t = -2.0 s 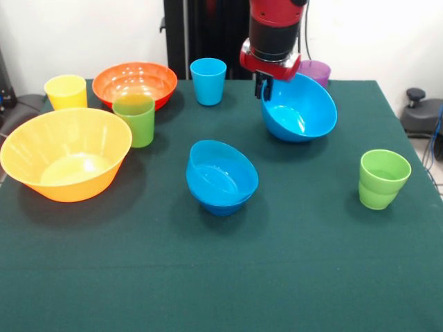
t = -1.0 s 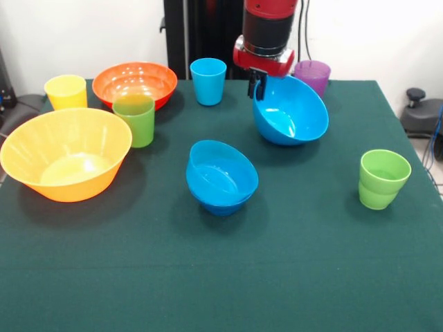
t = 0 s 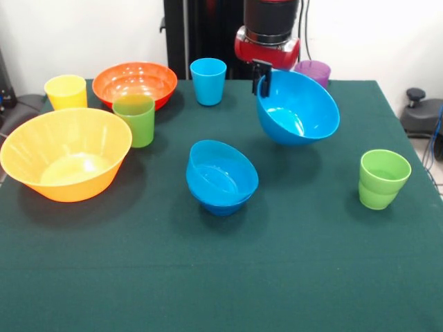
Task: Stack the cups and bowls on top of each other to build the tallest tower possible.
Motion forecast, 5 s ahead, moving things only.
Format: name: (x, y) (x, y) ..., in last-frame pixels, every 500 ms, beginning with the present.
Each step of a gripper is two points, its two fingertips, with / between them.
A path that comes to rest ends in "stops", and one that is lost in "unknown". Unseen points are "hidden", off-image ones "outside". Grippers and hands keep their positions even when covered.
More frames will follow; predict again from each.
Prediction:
large blue bowl: (297, 107) (300, 107) (307, 112) (306, 115) (303, 118) (299, 121) (298, 123) (299, 126) (285, 134) (277, 142) (258, 137)
gripper: (264, 97)/(264, 97) (266, 97)/(266, 97) (271, 102)/(271, 102) (270, 104)/(270, 104) (264, 105)/(264, 105) (260, 108)/(260, 108) (258, 110)/(258, 110) (258, 113)/(258, 113) (245, 120)/(245, 120) (238, 126)/(238, 126) (221, 121)/(221, 121)

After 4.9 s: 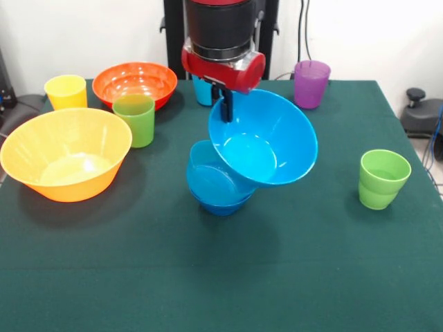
large blue bowl: (262, 138) (242, 135) (235, 134) (233, 135) (237, 138) (239, 144) (239, 146) (229, 146) (224, 147) (224, 149) (226, 150)
gripper: (223, 121)/(223, 121) (205, 119)/(205, 119) (201, 118)/(201, 118) (200, 119)/(200, 119) (203, 123)/(203, 123) (207, 129)/(207, 129) (208, 130)/(208, 130) (196, 130)/(196, 130) (190, 132)/(190, 132) (190, 135)/(190, 135) (192, 135)/(192, 135)

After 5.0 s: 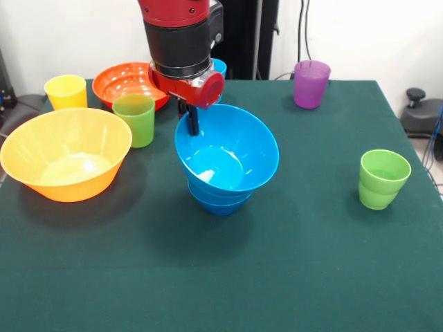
gripper: (192, 135)/(192, 135) (193, 135)/(193, 135) (194, 135)/(194, 135) (195, 136)/(195, 136) (198, 139)/(198, 139) (198, 139)/(198, 139) (198, 139)/(198, 139) (199, 139)/(199, 139) (199, 139)/(199, 139) (202, 141)/(196, 138) (210, 145)/(191, 136)

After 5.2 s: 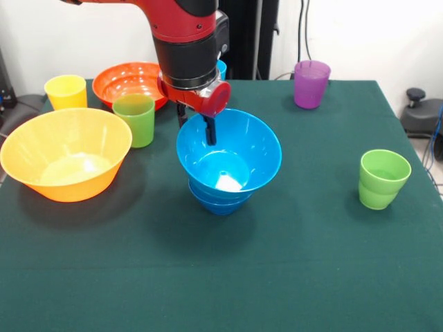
gripper: (210, 145)/(191, 136) (210, 145)/(191, 136) (216, 144)/(196, 134) (221, 129)/(198, 119) (213, 99)/(190, 88) (210, 85)/(186, 73) (211, 86)/(187, 74) (209, 85)/(184, 73) (204, 79)/(180, 67) (199, 75)/(175, 63) (193, 67)/(170, 55)

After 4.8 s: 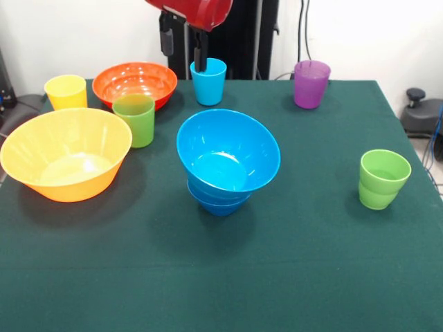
gripper: (197, 71)/(173, 59) (194, 62)/(173, 51) (207, 46)/(187, 36) (202, 39)/(183, 30) (189, 51)/(171, 43) (192, 72)/(173, 65) (195, 78)/(176, 71) (190, 76)/(172, 70) (183, 80)/(166, 74) (181, 82)/(164, 76) (184, 84)/(168, 79)

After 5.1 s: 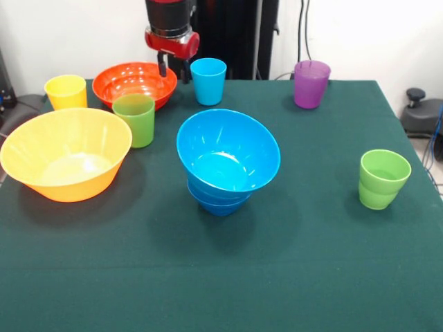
orange bowl: (135, 87) (137, 87) (138, 89) (139, 89) (137, 89) (134, 89) (132, 89) (124, 87) (122, 87) (120, 87) (118, 87)
gripper: (185, 84)/(169, 79) (189, 85)/(174, 80) (188, 85)/(173, 80) (186, 88)/(171, 83) (184, 90)/(169, 85) (181, 95)/(166, 90) (178, 100)/(163, 95) (167, 101)/(161, 99) (165, 101)/(159, 99) (163, 101)/(158, 99) (158, 95)/(156, 95)

